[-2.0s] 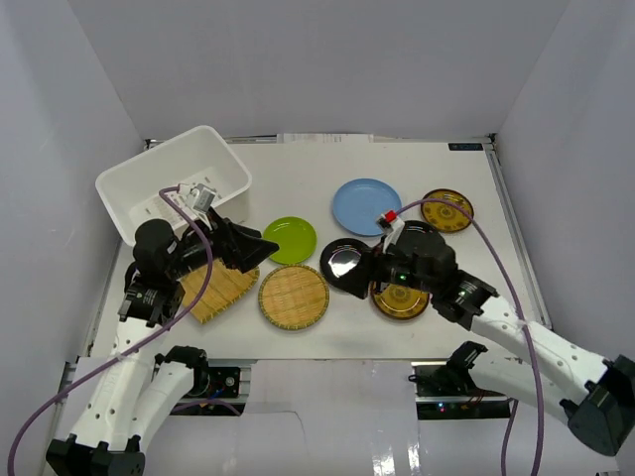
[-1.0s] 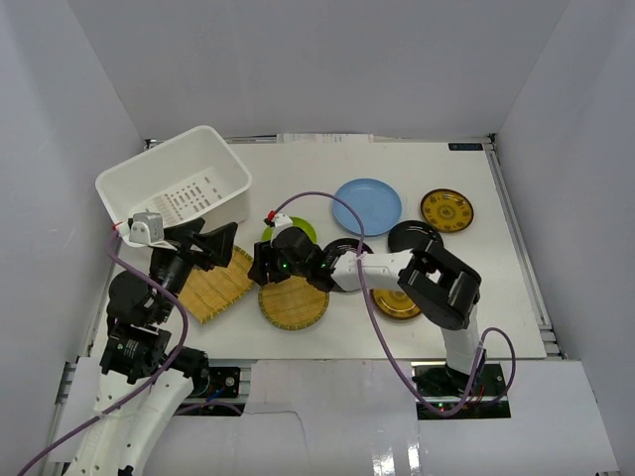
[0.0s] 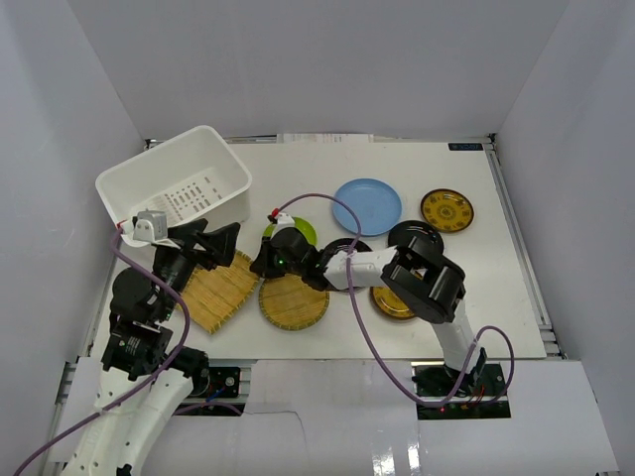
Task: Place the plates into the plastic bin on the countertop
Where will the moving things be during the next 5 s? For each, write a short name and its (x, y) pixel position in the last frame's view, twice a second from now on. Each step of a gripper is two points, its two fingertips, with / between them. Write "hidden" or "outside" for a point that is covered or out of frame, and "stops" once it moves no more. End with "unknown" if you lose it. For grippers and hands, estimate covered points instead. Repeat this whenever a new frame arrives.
fan-shaped bamboo plate: (216, 290) (224, 245) (173, 159) (177, 184) (175, 202) (167, 208) stops
round bamboo plate: (294, 297) (294, 297) (294, 297) (294, 297) (294, 297) (294, 297) (294, 297) (296, 296) (288, 289) (260, 167) (191, 148)
robot's left gripper: (207, 218)/(237, 221) (186, 193)/(216, 207) (191, 206)/(221, 218) (204, 211)/(233, 219) (208, 223)/(237, 227) (230, 261)/(256, 256) (252, 306)/(271, 295) (265, 305)/(268, 303) (263, 291)/(263, 291) (233, 171)/(233, 171) (165, 157)/(165, 157)
robot's right gripper: (251, 267)/(252, 266) (256, 214)/(257, 214) (210, 139)/(211, 139) (208, 164)/(209, 164) (199, 172)/(216, 172) (278, 183)/(291, 181) (354, 246)/(366, 244) (366, 251)/(379, 250) (389, 213)/(406, 216) (391, 198)/(406, 201) (393, 203)/(408, 205)

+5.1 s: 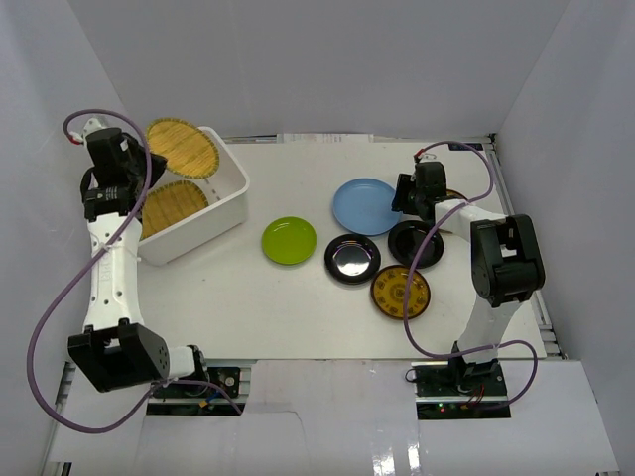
round bamboo plate: (183, 148) (184, 187) (190, 197) stops
blue plate: (366, 206) (365, 206) (361, 205) (361, 184) (330, 166) (291, 174) (228, 159) (190, 193) (187, 192) (186, 197) (186, 197)
robot's left gripper: (162, 159)/(162, 159) (164, 193)/(164, 193) (164, 219)/(177, 199) (161, 185)/(180, 162) (249, 181)/(272, 174) (281, 189)/(284, 188) (181, 170)/(184, 167) (169, 216)/(182, 195) (163, 197)/(180, 173) (171, 193)/(188, 172) (272, 255)/(292, 246)
robot's right gripper: (393, 203)/(408, 205) (388, 206)/(401, 208) (393, 208)/(395, 208) (395, 187)/(395, 187) (377, 155)/(377, 155) (347, 173)/(347, 173) (347, 203)/(366, 202) (355, 226)/(374, 224) (366, 234)/(386, 233) (384, 237)/(399, 238) (431, 255)/(437, 259)

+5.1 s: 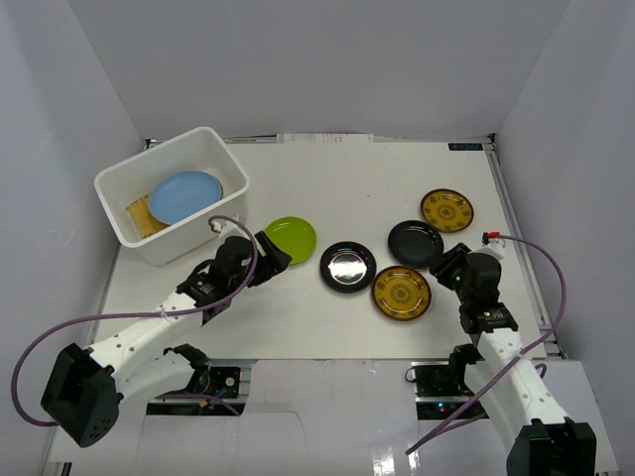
green plate: (289, 240) (289, 240) (291, 239) (282, 231) (237, 160) (191, 190) (195, 197) (195, 197) (195, 197) (196, 196) hidden
yellow patterned plate: (401, 293) (401, 293) (401, 293) (396, 293) (394, 288) (392, 266) (350, 234) (246, 171) (204, 167) (192, 185) (200, 190)
robot's left gripper: (269, 266)/(289, 256) (263, 267)/(283, 253) (269, 255)/(275, 250) (264, 253)/(264, 253) (195, 164)/(195, 164) (169, 205)/(169, 205) (165, 216)/(183, 191) (173, 173)/(194, 158) (211, 158)/(230, 158) (216, 168)/(234, 166) (215, 178)/(233, 176)
robot's right gripper: (432, 257)/(440, 262) (421, 275)/(439, 287) (416, 286)/(427, 294) (419, 296)/(420, 297) (421, 293)/(421, 293) (425, 268)/(425, 268) (377, 231)/(377, 231) (274, 158)/(274, 158) (223, 148)/(223, 148) (204, 174)/(207, 173) (222, 171)/(237, 167)

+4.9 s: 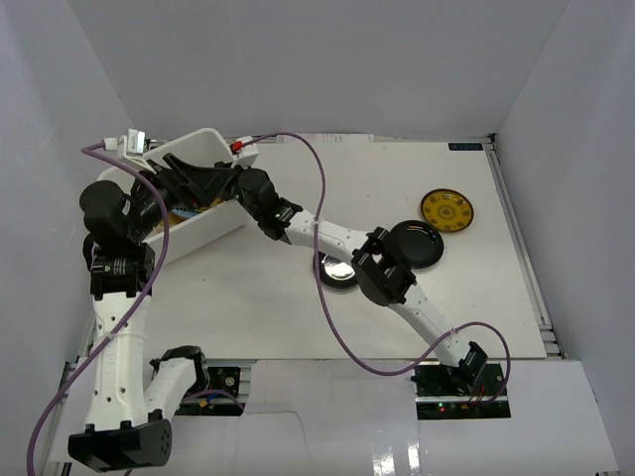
black plate: (341, 263) (341, 263) (341, 263) (341, 263) (339, 263) (333, 249) (278, 194) (220, 169) (194, 175) (200, 193) (205, 191)
yellow patterned plate: (446, 210) (446, 210) (446, 210) (446, 210) (446, 210) (446, 210) (446, 210) (444, 207) (420, 195) (337, 180) (276, 176)
robot's left gripper: (213, 171)/(232, 169) (259, 221)/(276, 215) (288, 267)/(313, 262) (298, 268)/(319, 264) (313, 259)/(313, 259) (304, 245)/(304, 245) (251, 202)/(251, 202) (187, 169)/(187, 169) (167, 191)/(167, 191) (160, 214)/(167, 204) (160, 199)/(179, 175)
robot's right gripper: (207, 174)/(221, 170) (372, 157)/(381, 158) (455, 255)/(466, 265) (435, 256)/(445, 265) (433, 248)/(443, 258) (459, 224)/(470, 239) (460, 227)/(464, 234) (458, 221)/(458, 221) (452, 207)/(452, 207) (368, 183)/(368, 183) (306, 175)/(306, 175)

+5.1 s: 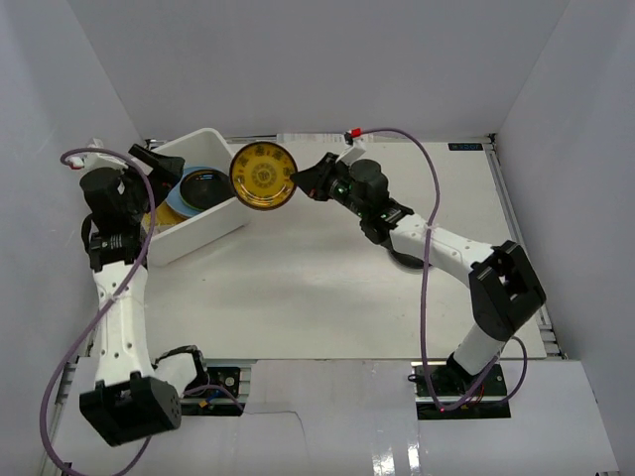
yellow patterned plate: (263, 176) (206, 163) (187, 177) (198, 186) (207, 187) stops
black plate: (416, 244) (416, 244) (416, 244) (416, 244) (416, 244) (416, 244) (416, 244) (407, 242) (310, 198) (193, 179) (193, 199)
robot's left gripper: (161, 181)/(181, 159) (229, 174)/(247, 174) (253, 183)/(271, 188) (239, 179)/(262, 180) (270, 202)/(290, 197) (351, 249)/(369, 249) (380, 244)/(395, 244) (391, 241)/(391, 241) (260, 165)/(260, 165) (171, 203)/(171, 203) (157, 213)/(175, 188)
robot's right gripper: (292, 176)/(292, 176) (234, 165)/(234, 165) (212, 178)/(212, 178) (210, 179)/(226, 177) (337, 177)/(337, 177) (437, 223)/(437, 223) (437, 237)/(437, 237) (434, 242)/(434, 242) (431, 238)/(438, 239) (406, 245)/(413, 245) (400, 246)/(410, 246)

